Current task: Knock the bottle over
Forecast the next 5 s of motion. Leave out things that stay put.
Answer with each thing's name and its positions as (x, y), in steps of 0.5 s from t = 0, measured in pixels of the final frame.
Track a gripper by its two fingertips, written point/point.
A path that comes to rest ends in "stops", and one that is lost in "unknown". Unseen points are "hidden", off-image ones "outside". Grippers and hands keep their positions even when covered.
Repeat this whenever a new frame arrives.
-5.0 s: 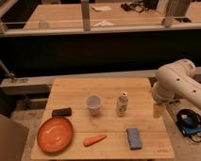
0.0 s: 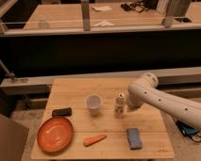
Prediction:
small clear bottle with white cap: (120, 106) (119, 104) (118, 102) (117, 100) (117, 98) (116, 95) stops
robot's right gripper: (128, 113)/(125, 102) (123, 110)/(121, 104) (119, 109)/(117, 104) (116, 108)/(114, 103) (114, 107)/(113, 103) (113, 106)/(111, 101) (113, 105)/(111, 100) stops

